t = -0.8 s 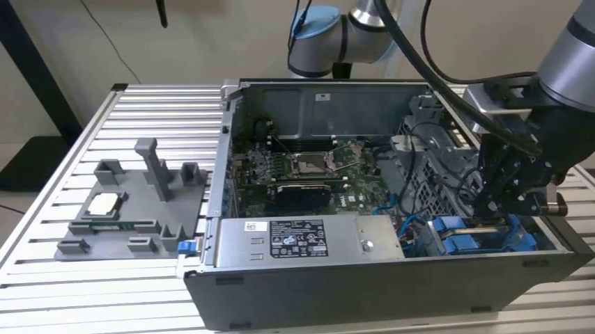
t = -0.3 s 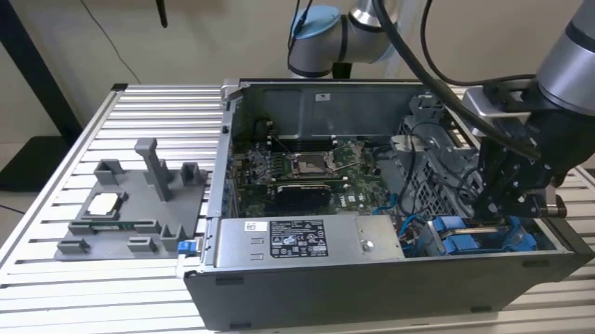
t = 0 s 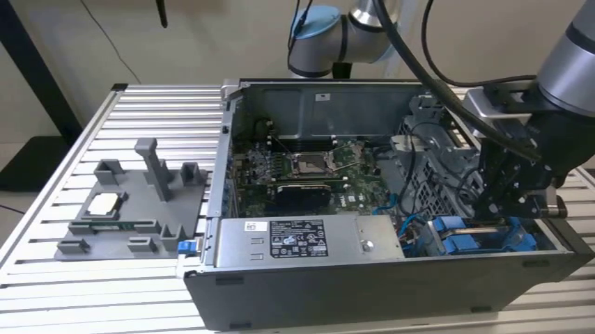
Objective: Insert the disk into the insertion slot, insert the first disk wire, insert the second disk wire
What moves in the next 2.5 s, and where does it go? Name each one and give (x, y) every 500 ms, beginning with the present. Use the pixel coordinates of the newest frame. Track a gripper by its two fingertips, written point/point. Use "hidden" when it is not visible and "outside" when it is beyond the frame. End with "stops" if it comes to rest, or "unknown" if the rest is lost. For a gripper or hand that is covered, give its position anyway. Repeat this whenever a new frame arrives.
gripper: (482, 210)/(484, 214) (482, 212)/(484, 216) (480, 214)/(482, 218) (480, 213)/(482, 218) (485, 204)/(489, 213) (490, 196)/(495, 206)

